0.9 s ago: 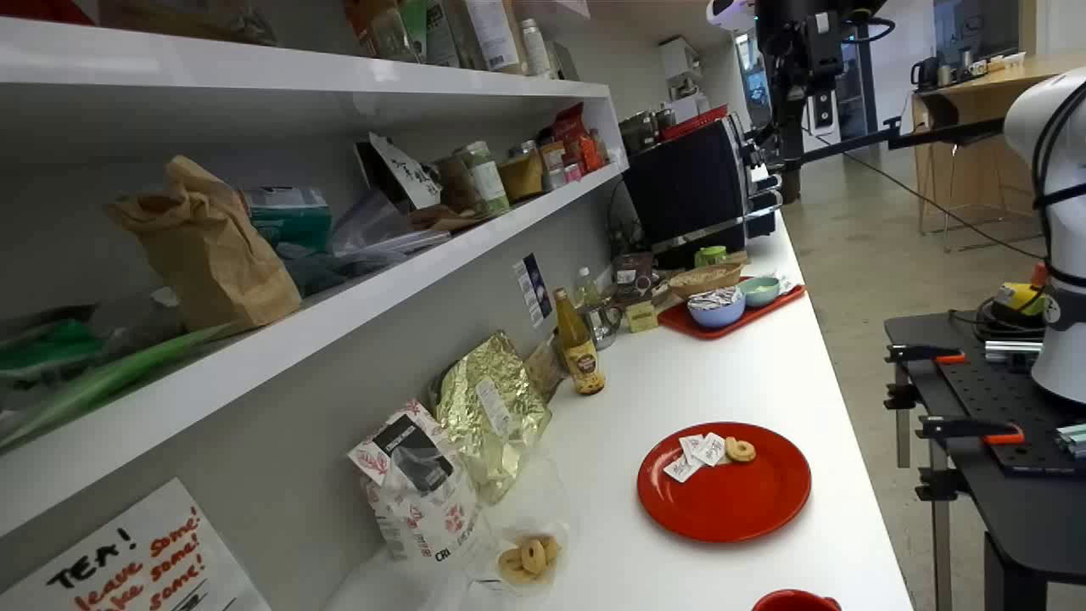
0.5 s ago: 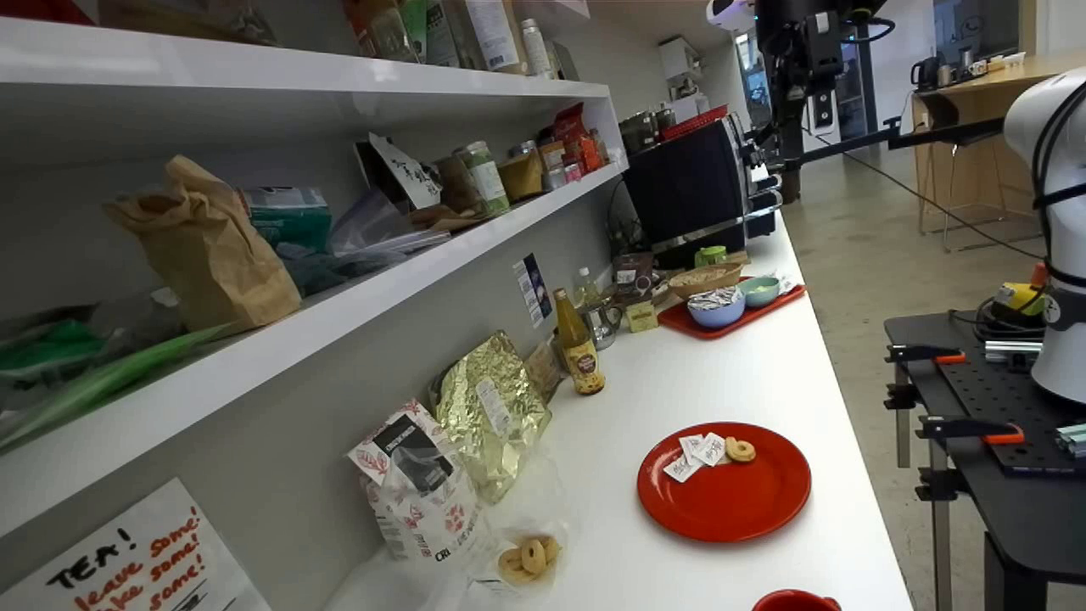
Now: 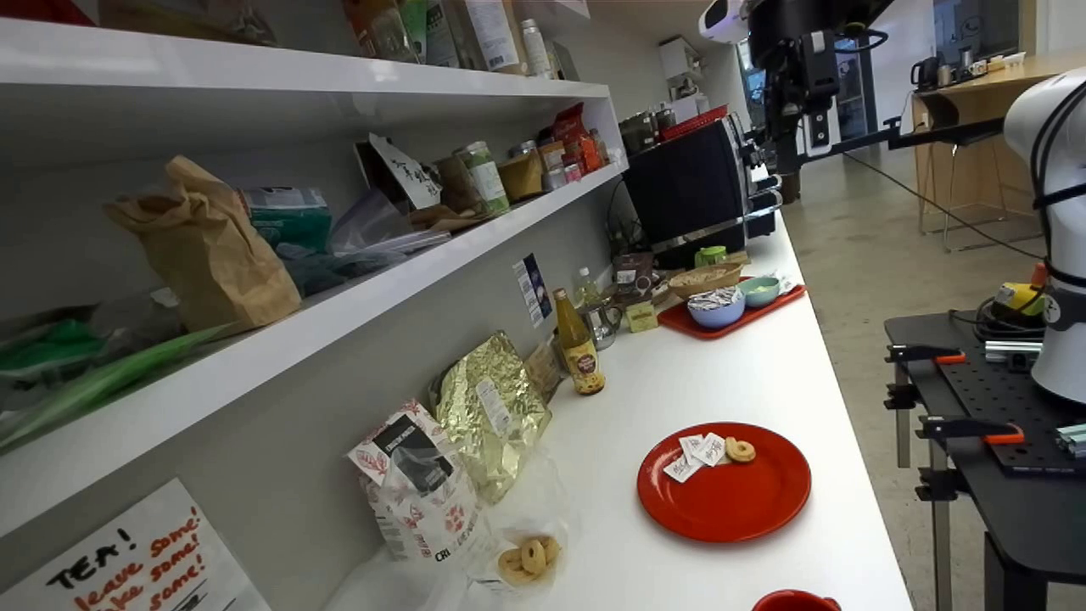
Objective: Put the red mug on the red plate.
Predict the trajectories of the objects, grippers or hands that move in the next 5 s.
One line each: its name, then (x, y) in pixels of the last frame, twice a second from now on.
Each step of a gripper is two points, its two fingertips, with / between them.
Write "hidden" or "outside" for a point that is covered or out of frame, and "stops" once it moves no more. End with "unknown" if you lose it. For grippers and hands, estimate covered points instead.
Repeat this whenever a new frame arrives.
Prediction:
gripper: (786, 173)/(813, 158) (781, 262)/(822, 262) (776, 336)/(822, 354) (772, 399)/(819, 439) (765, 456)/(812, 515) (728, 499)/(766, 565) (757, 547)/outside (797, 576)/outside (794, 570)/outside (748, 534)/(780, 607) (765, 542)/(795, 609)

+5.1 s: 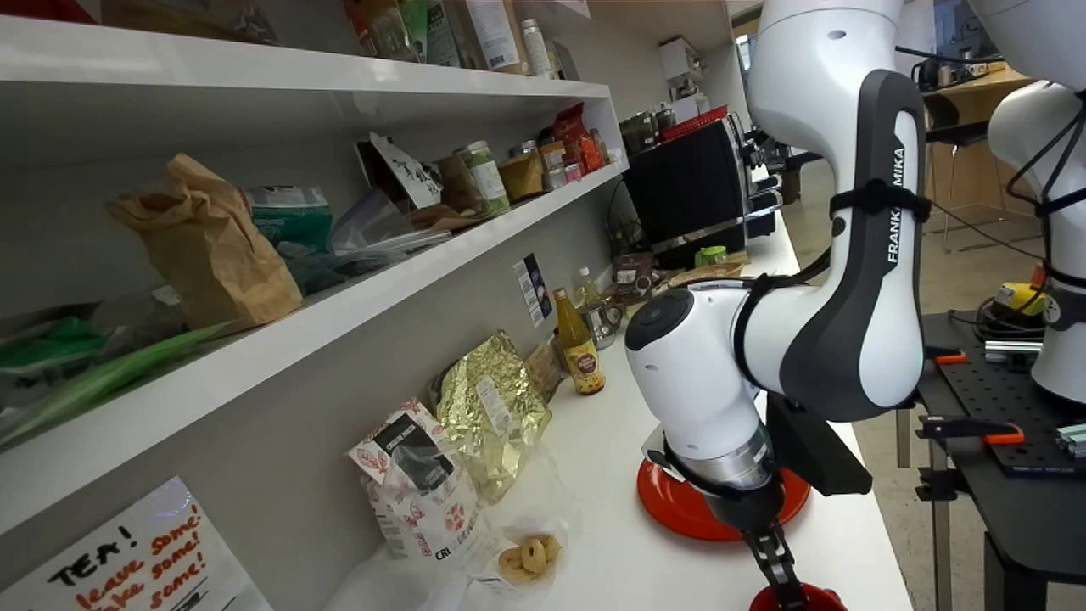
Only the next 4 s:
red mug: (798, 603) (794, 590) (776, 575) (718, 503) (715, 462) (738, 439) (742, 452) (746, 465) (748, 475)
gripper: (768, 545)/(795, 607) (779, 561)/(787, 581) (769, 557)/(770, 561) (702, 483)/(702, 486) (714, 439)/(714, 441) (740, 426)/(740, 428) (756, 442)/(756, 444) (757, 455)/(757, 457) (750, 462)/(750, 464)

